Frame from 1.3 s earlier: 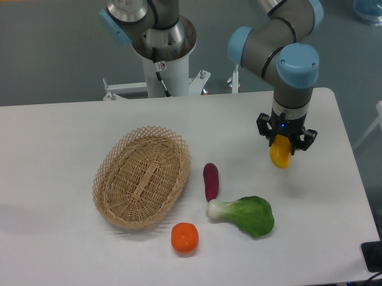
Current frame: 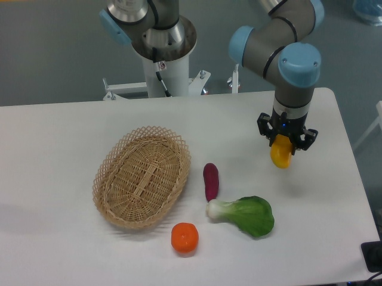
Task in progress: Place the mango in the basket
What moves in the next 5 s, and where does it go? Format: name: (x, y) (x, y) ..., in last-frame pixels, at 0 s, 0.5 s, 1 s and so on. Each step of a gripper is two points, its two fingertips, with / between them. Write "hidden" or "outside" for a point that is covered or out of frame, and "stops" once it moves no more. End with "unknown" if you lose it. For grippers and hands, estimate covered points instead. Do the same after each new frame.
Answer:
yellow mango: (283, 147) (276, 151) (257, 161) (225, 171) (188, 177) (160, 175) (146, 178) (145, 186) stops
gripper: (291, 151)/(275, 145) (286, 152)/(270, 146) (267, 164)/(251, 158) (232, 177)/(215, 170) (194, 182)/(179, 173) (158, 179)/(144, 169) (153, 183)/(134, 168) (157, 185)/(132, 166) (212, 180)/(182, 167) (270, 163)/(237, 152) (295, 155)/(263, 143)

